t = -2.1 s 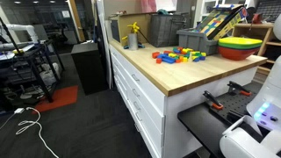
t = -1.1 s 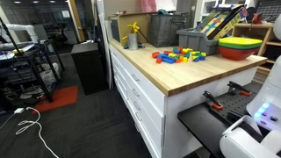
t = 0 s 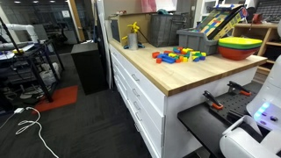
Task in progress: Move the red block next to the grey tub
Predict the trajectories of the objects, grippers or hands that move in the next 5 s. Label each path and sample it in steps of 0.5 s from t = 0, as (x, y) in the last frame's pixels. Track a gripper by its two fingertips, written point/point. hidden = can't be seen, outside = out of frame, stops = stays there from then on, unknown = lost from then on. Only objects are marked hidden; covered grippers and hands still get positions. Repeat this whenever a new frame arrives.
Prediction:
gripper: outside/(222, 0) (220, 4)/(207, 7) (208, 11)/(196, 14) (198, 18)/(187, 21) (186, 25)/(177, 27) (178, 32)/(169, 35) (174, 40)/(165, 42) (165, 46)/(158, 48) (163, 54)/(156, 56) (162, 57)/(155, 60) (161, 57)/(154, 60)

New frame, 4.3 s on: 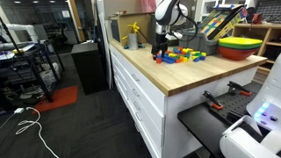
red block: (159, 61) (159, 61) (159, 61) (159, 61) (158, 61) (158, 62) (157, 61) (158, 56) (167, 45) (173, 45) (179, 47)
gripper: (162, 57)/(155, 60) (161, 57)/(154, 60) (160, 57)/(154, 60) (162, 57)/(156, 60) (164, 59)/(157, 61) (161, 60)/(155, 62) (159, 61)/(156, 62) (160, 56)/(157, 57) (168, 43)/(165, 44) (182, 39)/(179, 40) (188, 42)/(184, 43)

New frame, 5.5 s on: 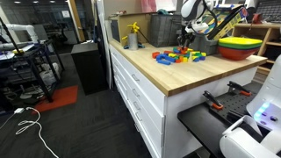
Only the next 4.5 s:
red block: (184, 49) (184, 52) (186, 53) (187, 53) (187, 55) stops
gripper: (187, 48)/(183, 49) (187, 50)/(183, 51) (189, 51)/(185, 52) (189, 51)/(186, 52) (192, 53)/(188, 54) (196, 49)/(188, 52) (196, 40)/(185, 43) (194, 34)/(182, 37) (199, 29)/(187, 31) (210, 26)/(197, 28)

